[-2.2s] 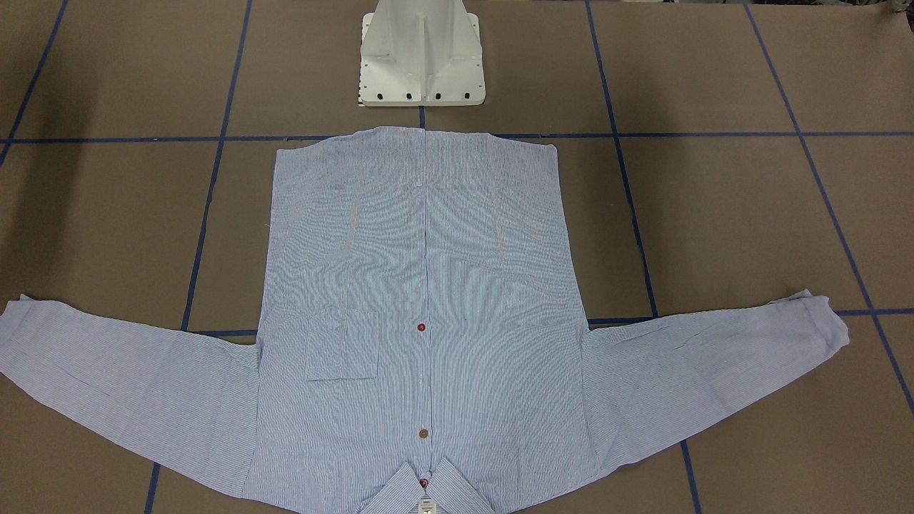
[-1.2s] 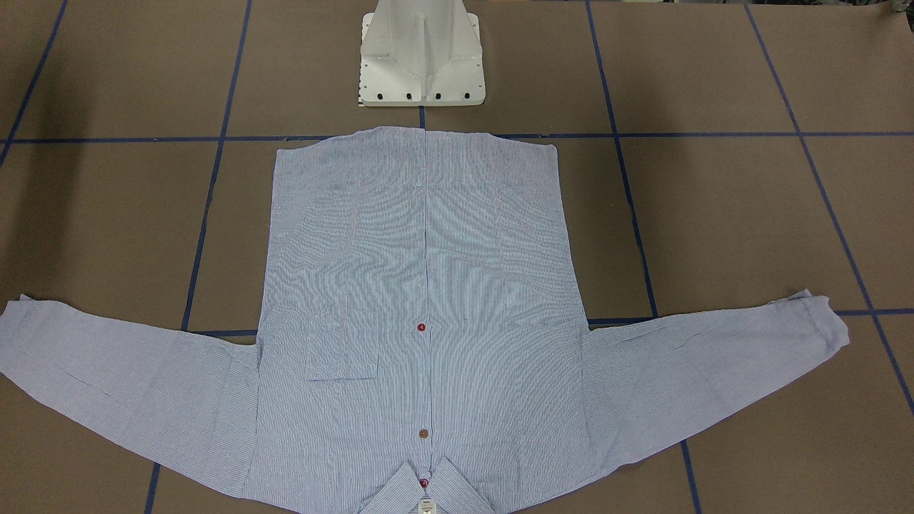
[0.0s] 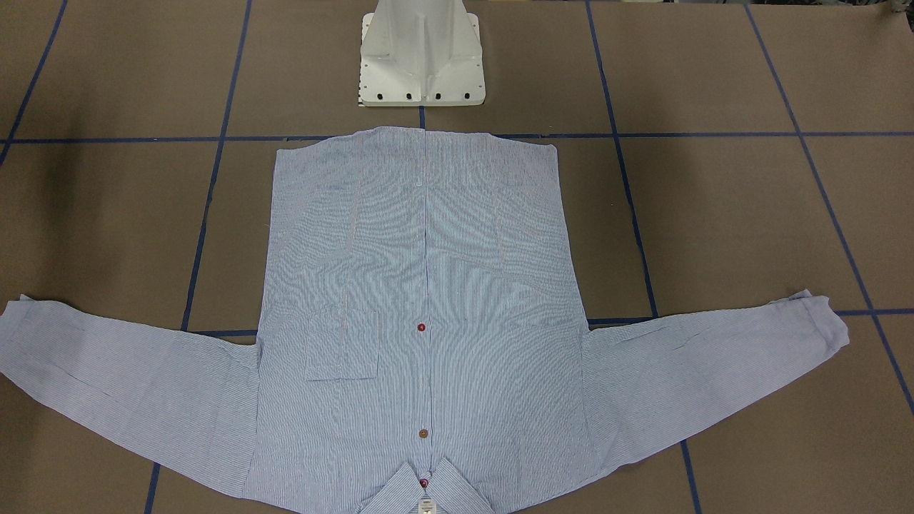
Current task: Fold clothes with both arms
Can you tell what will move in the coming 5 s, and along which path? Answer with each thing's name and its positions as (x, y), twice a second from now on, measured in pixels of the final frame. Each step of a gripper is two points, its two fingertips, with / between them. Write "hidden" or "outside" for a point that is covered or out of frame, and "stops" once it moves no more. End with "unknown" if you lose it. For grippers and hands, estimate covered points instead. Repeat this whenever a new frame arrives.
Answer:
robot's right gripper: outside (13, 260)/outside (19, 278)/outside (23, 286)/outside (25, 293)/outside (34, 295)/outside (39, 300)/(0, 312) (37, 305)/(5, 314) (21, 310)/(19, 310) (9, 311)/(9, 311) (10, 304)/outside

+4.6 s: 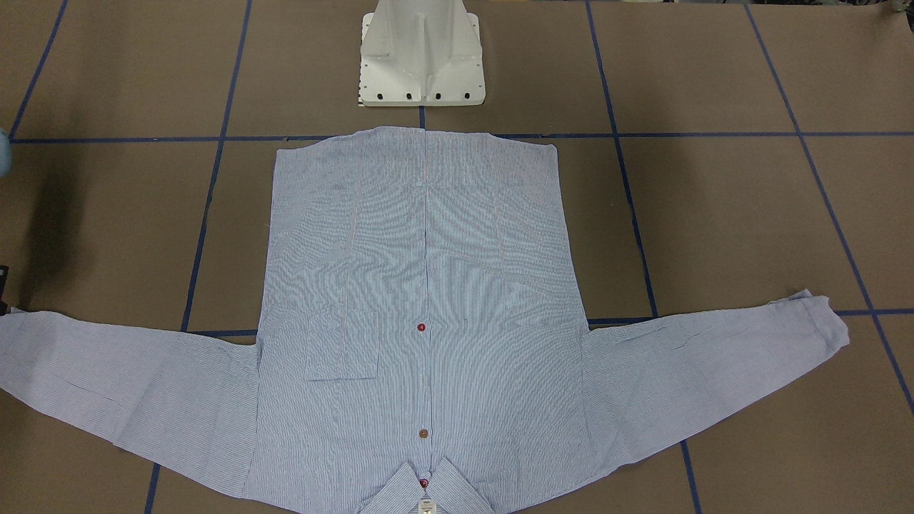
light blue striped shirt: (421, 341) (421, 341) (421, 341) (421, 341) (421, 341) (421, 341) (424, 341) (430, 340) (436, 340) (454, 339) (464, 337)
robot's right gripper: (5, 310)/(5, 310) (10, 304)/outside (5, 313)/outside (4, 320)/outside (16, 320)/outside (22, 320)/(3, 318) (21, 321)/(20, 321) (38, 317)/(38, 317) (109, 317)/(108, 317) (256, 331)/(255, 331) (383, 351)/(382, 351)

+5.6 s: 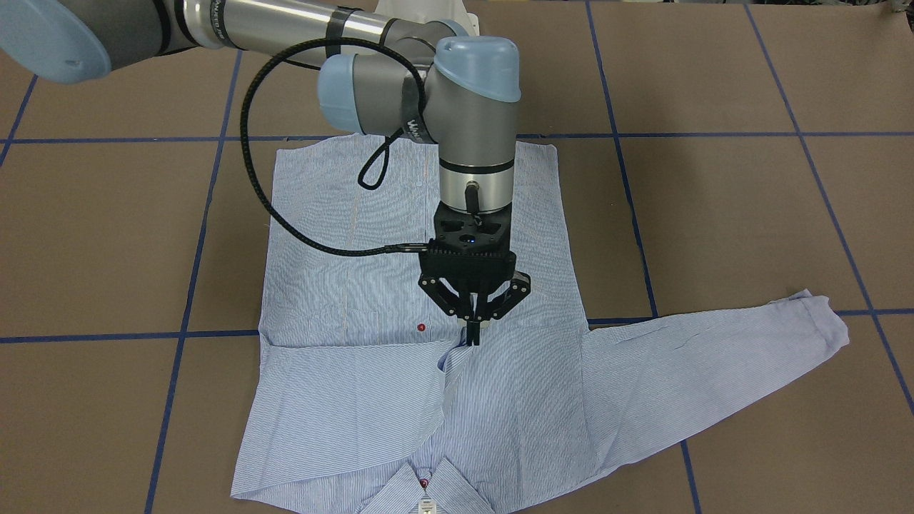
robot's left gripper: outside outside outside outside outside/(885, 237) outside/(863, 268) (875, 297)/(827, 289) (848, 305)/(802, 296) (837, 307)/(791, 297) (829, 307)/(784, 297) (825, 306)/(786, 298)
robot's right gripper: (472, 342)/(471, 342) (521, 336)/(497, 332) (572, 318)/(507, 311) (478, 298)/(409, 292) (262, 260)/(188, 266) (80, 215)/outside outside stops

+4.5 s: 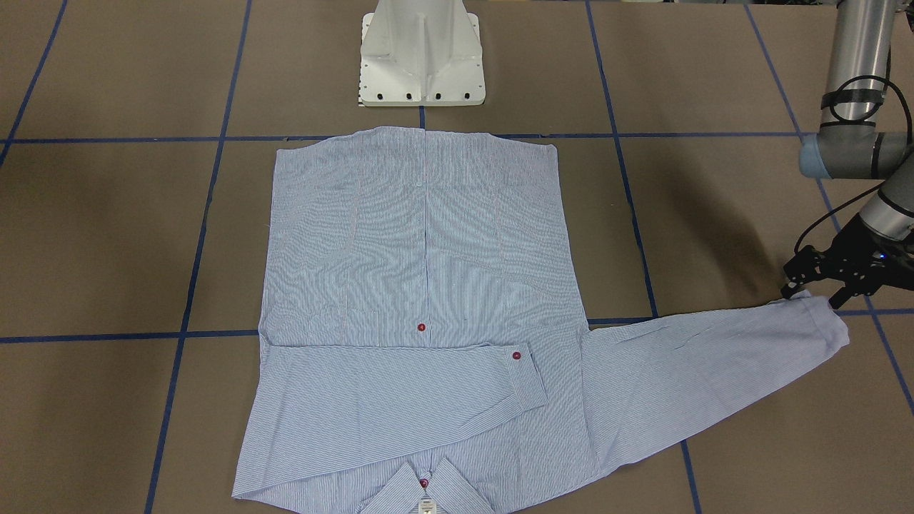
light blue striped shirt: (470, 334) (470, 334) (470, 334) (469, 334) (465, 334) (445, 331) (430, 328) (427, 327) stops
robot's left gripper: (829, 307)/(784, 297) (825, 306)/(786, 298) (805, 303)/(799, 302) (789, 303)/(788, 303) (751, 311)/(751, 311) (637, 302)/(636, 302) (499, 300)/(498, 300) (401, 300)/(400, 300) (376, 292)/(357, 296) (368, 271)/(303, 277) (402, 303)/(342, 305)

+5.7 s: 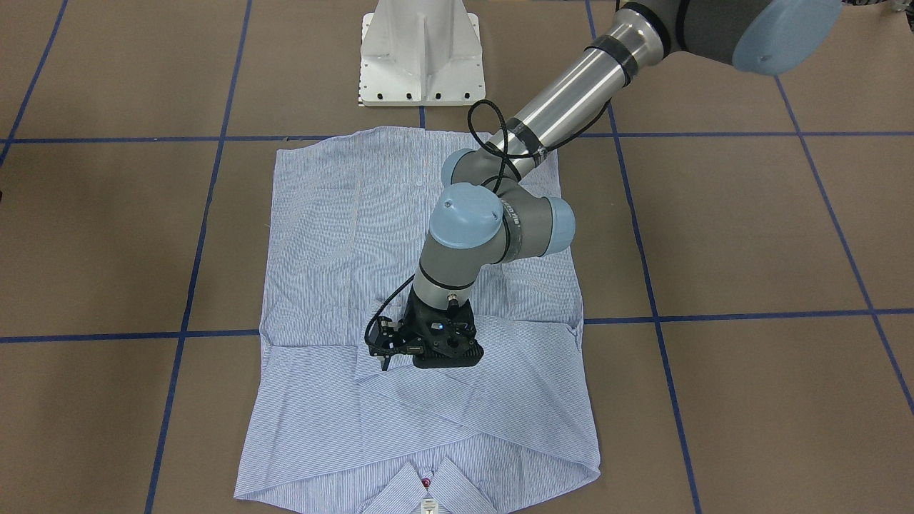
robot's left gripper: (439, 364)/(385, 366) (427, 360)/(375, 361) (419, 349)/(368, 349) (407, 337)/(355, 337) (367, 318)/(315, 317) (316, 284)/(261, 278) (304, 261)/(248, 253) (354, 211)/(297, 201) (475, 164)/(423, 147) (570, 141)/(521, 125) (598, 154)/(554, 146)
robot's right gripper: outside outside outside outside outside outside (3, 204)/outside (104, 204)/(38, 215) (222, 169)/(167, 177) (284, 148)/(234, 152) (292, 145)/(242, 149)

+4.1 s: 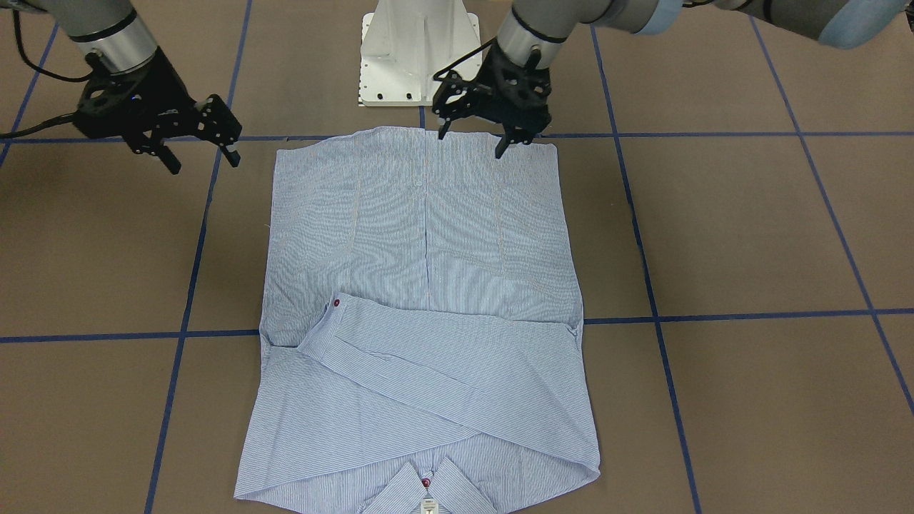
robot's left gripper: (497, 156)/(446, 138) (583, 144)/(535, 128) (593, 156)/(550, 150) (569, 168)/(529, 167) (559, 168)/(531, 167) (560, 164)/(533, 163) (560, 159)/(533, 158) (554, 155)/(533, 153) (547, 155)/(539, 154) (544, 154)/(543, 154) (540, 148)/(539, 148)
robot's right gripper: (239, 164)/(184, 170) (288, 147)/(238, 150) (292, 145)/(242, 149) (292, 145)/(242, 149) (291, 145)/(242, 149) (291, 145)/(241, 149) (290, 146)/(240, 149) (288, 146)/(238, 149) (287, 146)/(237, 149) (279, 148)/(230, 150) (274, 146)/(226, 148)

